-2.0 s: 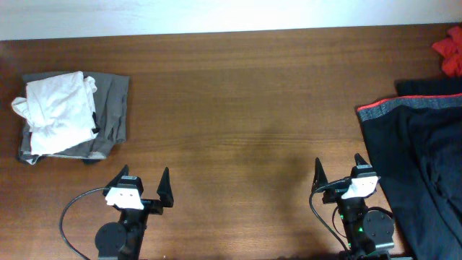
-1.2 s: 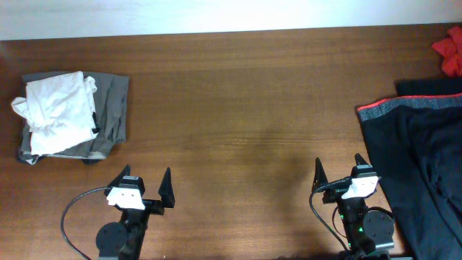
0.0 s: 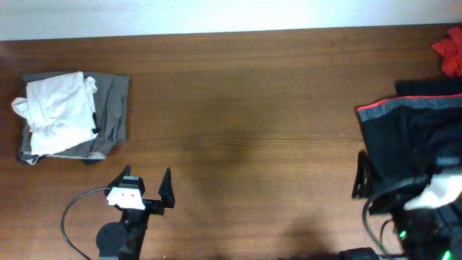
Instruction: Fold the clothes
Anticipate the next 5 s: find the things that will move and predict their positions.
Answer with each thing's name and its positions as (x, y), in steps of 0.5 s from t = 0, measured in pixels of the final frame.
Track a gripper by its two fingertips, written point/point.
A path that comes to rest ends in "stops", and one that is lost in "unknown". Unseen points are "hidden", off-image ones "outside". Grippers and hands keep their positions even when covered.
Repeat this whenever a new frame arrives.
black leggings with grey and red waistband: (422, 168) (422, 168) (422, 168) (422, 168) (422, 168) (422, 168) (424, 163) (403, 158) (335, 170) (306, 172) (295, 171)
robot's right gripper: (361, 147)/(411, 146) (356, 79)/(405, 84) (367, 93)/(393, 101) (352, 110)/(373, 117) (355, 110)/(371, 115) (364, 113)/(365, 113) (376, 97)/(376, 97) (339, 69)/(339, 69) (203, 92)/(203, 92) (158, 130)/(159, 129) (138, 137)/(155, 126)

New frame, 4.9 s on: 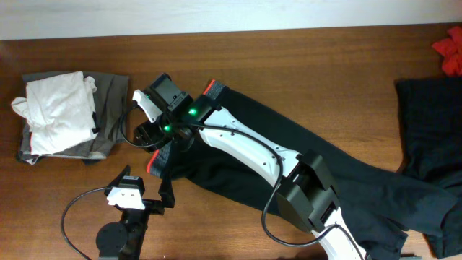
black leggings with grey and red waistband: (296, 171) (291, 170) (289, 169) (278, 164) (268, 161) (261, 160) (254, 160) (253, 160) (253, 160) (252, 157) (251, 153)
robot's right gripper: (135, 142)/(152, 130) (208, 85)/(208, 85) (222, 98)/(222, 98) (211, 93)/(211, 93) (179, 94)/(179, 94) (211, 84)/(218, 82) (296, 62)/(296, 62) (377, 100)/(377, 100) (376, 150)/(376, 150) (352, 158)/(352, 158) (352, 121)/(352, 121)

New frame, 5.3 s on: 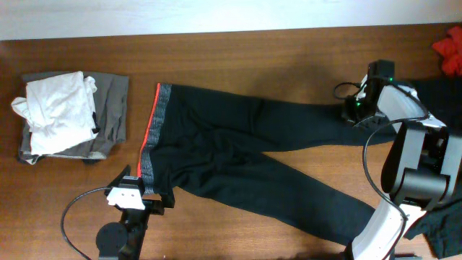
black leggings with grey and red waistband: (251, 152) (251, 152) (251, 152) (251, 152) (251, 152) (251, 152) (247, 155) (241, 157) stops
robot's left gripper: (130, 166)/(167, 168) (125, 166)/(163, 167) (117, 164)/(160, 169) (136, 163)/(150, 162) (154, 181)/(154, 181) (161, 184)/(161, 184) (144, 185)/(144, 185) (131, 188)/(131, 188) (122, 128)/(138, 122) (141, 120)/(151, 118) (144, 119)/(153, 117)
robot's right gripper: (346, 120)/(352, 122) (368, 87)/(387, 94) (362, 84)/(398, 97) (362, 84)/(398, 97) (362, 84)/(398, 97) (362, 84)/(398, 97) (362, 84)/(398, 97) (362, 84)/(398, 97) (362, 84)/(398, 97) (358, 86)/(394, 97) (380, 115)/(389, 119)

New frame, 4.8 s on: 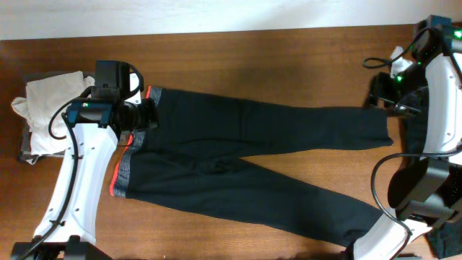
black leggings with grey and red waistband: (240, 157) (240, 157) (240, 157) (240, 157) (240, 157) (242, 154) (247, 148) stops
robot's left gripper: (144, 119)/(153, 117) (144, 121)/(153, 119) (144, 124)/(154, 122) (143, 126)/(155, 123) (144, 127)/(154, 124) (144, 124)/(154, 122) (147, 120)/(155, 118) (137, 113)/(156, 108) (120, 119)/(150, 111) (110, 145)/(147, 134) (128, 165)/(160, 153)
robot's right gripper: (367, 110)/(383, 115) (382, 143)/(396, 149) (360, 203)/(360, 203) (334, 205)/(335, 205) (329, 206)/(329, 206) (327, 202)/(327, 202) (336, 158)/(336, 158) (345, 149)/(355, 154) (365, 128)/(383, 138) (386, 156)/(405, 175) (376, 172)/(392, 195)

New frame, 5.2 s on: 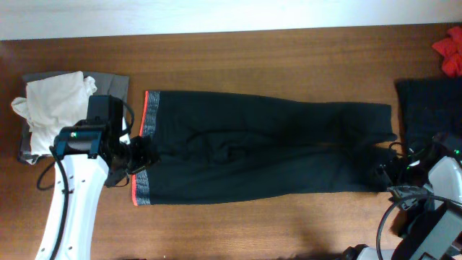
black leggings with grey and red waistband: (250, 147) (250, 147) (250, 147) (250, 147) (250, 147) (250, 147) (250, 147) (250, 147) (250, 148) (251, 144) (255, 134)
robot's left gripper: (126, 175)/(156, 159) (131, 186)/(157, 167) (135, 198)/(159, 177) (143, 218)/(161, 194) (146, 214)/(158, 196) (147, 209)/(153, 199) (147, 205)/(152, 199) (145, 212)/(153, 200) (149, 202)/(149, 202) (156, 187)/(156, 187) (146, 161)/(146, 161)
robot's right gripper: (375, 176)/(390, 199) (373, 178)/(386, 200) (373, 173)/(388, 201) (373, 174)/(388, 201) (373, 174)/(388, 201) (374, 179)/(385, 200) (372, 175)/(387, 201) (374, 178)/(385, 199) (379, 189)/(379, 189) (389, 179)/(389, 179) (397, 153)/(397, 153)

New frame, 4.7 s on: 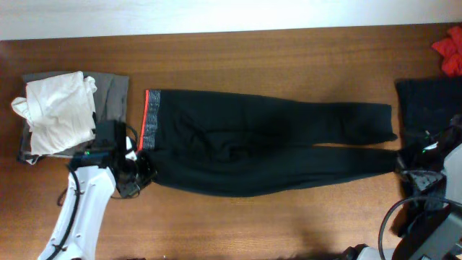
black leggings with grey and red waistband: (252, 141) (256, 130) (258, 123) (258, 121) stops
robot's left gripper: (153, 178)/(153, 178) (143, 146)/(143, 145) (138, 116)/(139, 116) (142, 108)/(142, 107) (148, 103)/(149, 103) (153, 95)/(153, 95) (153, 99)/(154, 99) (152, 94)/(153, 94) (141, 77)/(160, 67) (178, 89)/(178, 89) (198, 107)/(198, 107)
robot's right gripper: (395, 169)/(395, 169) (395, 140)/(395, 140) (401, 125)/(401, 125) (382, 114)/(382, 114) (380, 110)/(380, 111) (376, 102)/(377, 104) (383, 104)/(383, 104) (386, 103)/(386, 103) (380, 84)/(398, 99) (364, 97)/(364, 98) (299, 108)/(300, 108)

